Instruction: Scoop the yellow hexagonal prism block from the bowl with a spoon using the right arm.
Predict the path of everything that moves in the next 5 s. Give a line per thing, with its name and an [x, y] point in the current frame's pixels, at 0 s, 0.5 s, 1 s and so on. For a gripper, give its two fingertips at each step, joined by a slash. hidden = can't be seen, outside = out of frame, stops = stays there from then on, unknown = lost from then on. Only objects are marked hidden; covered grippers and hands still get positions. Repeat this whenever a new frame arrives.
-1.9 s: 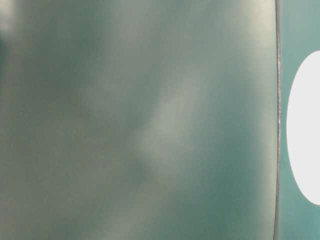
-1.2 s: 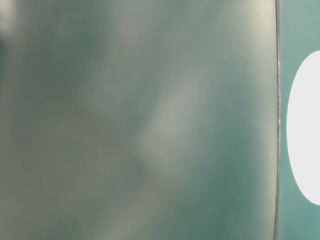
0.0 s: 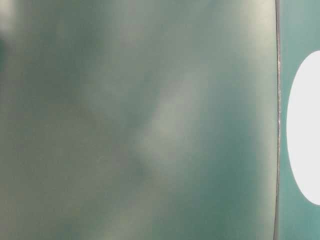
red plastic spoon: hidden hidden hidden hidden hidden hidden hidden [306, 25] [281, 39] [256, 53] [245, 65]
robot's right gripper: outside outside outside outside outside outside outside outside [202, 1]/[205, 14] [207, 43]/[214, 45] [224, 47]/[229, 48]

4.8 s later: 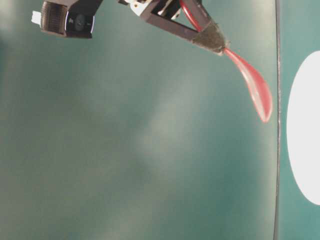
red plastic spoon: [239, 62] [256, 71] [272, 80] [287, 82] [298, 74] [305, 72] [314, 72] [317, 81] [315, 96] [303, 107] [256, 97]
robot's right gripper: [214, 49]/[220, 50] [230, 61]/[234, 59] [252, 73]/[253, 67] [262, 70]/[263, 62] [285, 68]/[282, 60] [296, 67]/[292, 59] [310, 71]/[303, 62] [311, 83]/[305, 73] [309, 100]/[304, 89] [301, 109]/[298, 100] [232, 95]/[230, 90]

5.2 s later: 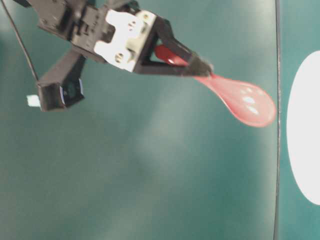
robot's right gripper: [209, 70]/[209, 66] outside outside outside outside outside outside outside outside outside outside

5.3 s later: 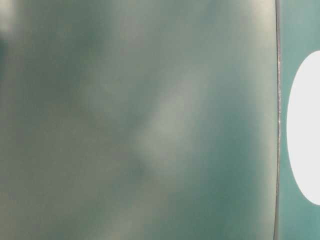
red plastic spoon: hidden hidden hidden hidden hidden hidden hidden hidden [293, 23] [263, 39] [276, 58]
robot's right gripper: outside outside outside outside outside outside outside outside outside [233, 20]/[228, 32] [258, 54]/[250, 58]

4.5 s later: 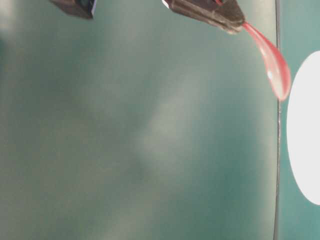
red plastic spoon: [260, 40] [277, 59] [294, 78] [306, 75] [316, 78] [318, 84] [318, 88] [318, 85] [318, 83] [312, 100] [283, 117]
robot's right gripper: [234, 22]/[229, 33] [259, 57]/[252, 61] [283, 69]/[272, 72] [301, 68]/[289, 70] [312, 72]/[299, 74] [316, 90]/[302, 90] [319, 101]/[305, 99] outside/[307, 105] outside/[310, 106] outside/[309, 106] [277, 110]/[269, 106]

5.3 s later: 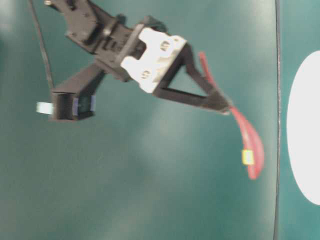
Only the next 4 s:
red plastic spoon: [239, 119] [198, 122] [197, 121] [188, 91] [185, 84] [182, 88] [185, 86] [183, 88] [182, 90]
yellow hexagonal prism block: [248, 157] [205, 158] [205, 157] [199, 129] [196, 123] [193, 126] [196, 125] [194, 127] [193, 128]
robot's right gripper: [228, 110]/[225, 106] [181, 107]/[183, 103] [181, 106]/[182, 102] [163, 86]/[167, 85] [160, 77]/[165, 76] [156, 82]/[162, 81] [160, 81]/[165, 80] [159, 81]/[164, 80] [158, 84]/[163, 82]

